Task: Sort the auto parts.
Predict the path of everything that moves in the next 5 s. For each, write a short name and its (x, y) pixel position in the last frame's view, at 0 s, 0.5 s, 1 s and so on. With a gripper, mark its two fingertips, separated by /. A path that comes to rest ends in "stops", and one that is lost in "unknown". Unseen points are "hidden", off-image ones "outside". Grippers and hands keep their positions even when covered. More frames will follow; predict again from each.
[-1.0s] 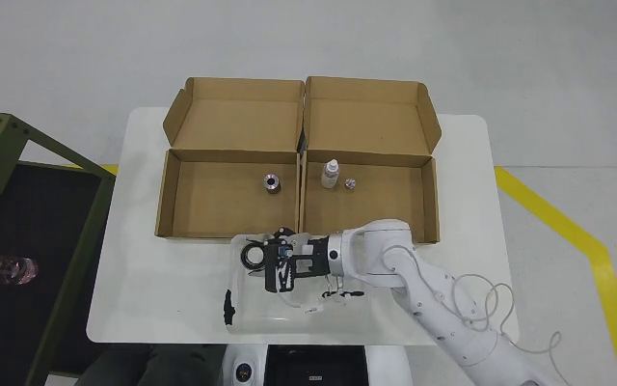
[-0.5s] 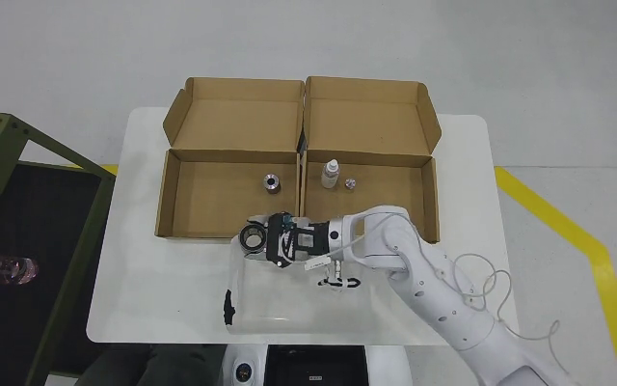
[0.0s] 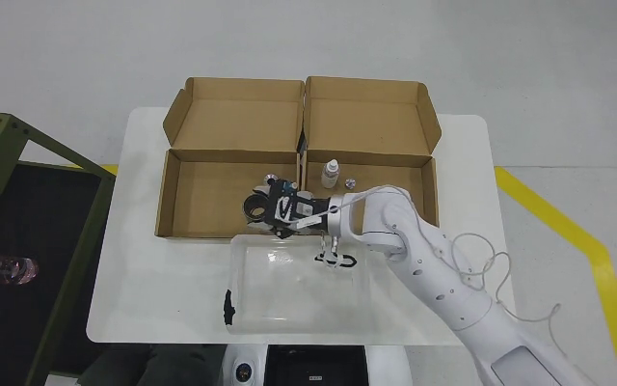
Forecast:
black cylindrical metal sleeve: (256, 207) (258, 202) (262, 203) (267, 205) stops
robot's right gripper: (249, 225)/(256, 195) (250, 216)/(258, 189) (258, 216)/(265, 191) (259, 218)/(266, 194) (262, 218)/(268, 194) (262, 221)/(269, 193) (251, 214)/(258, 182) (254, 221)/(263, 177) (289, 228)/(302, 180) (336, 224)/(360, 180) (383, 227)/(418, 188)

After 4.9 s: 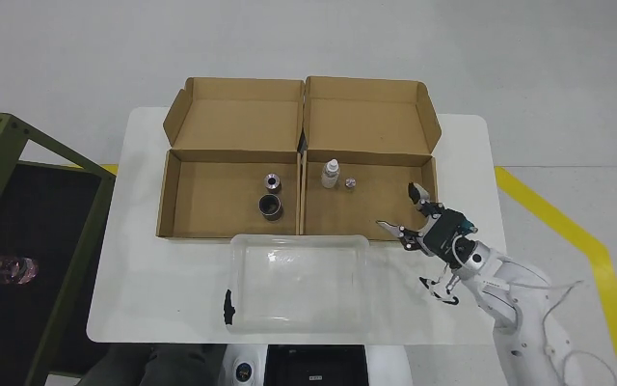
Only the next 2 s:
robot's right gripper: (375, 226)/(408, 185) (405, 232)/(445, 194) (420, 235)/(471, 195) stops

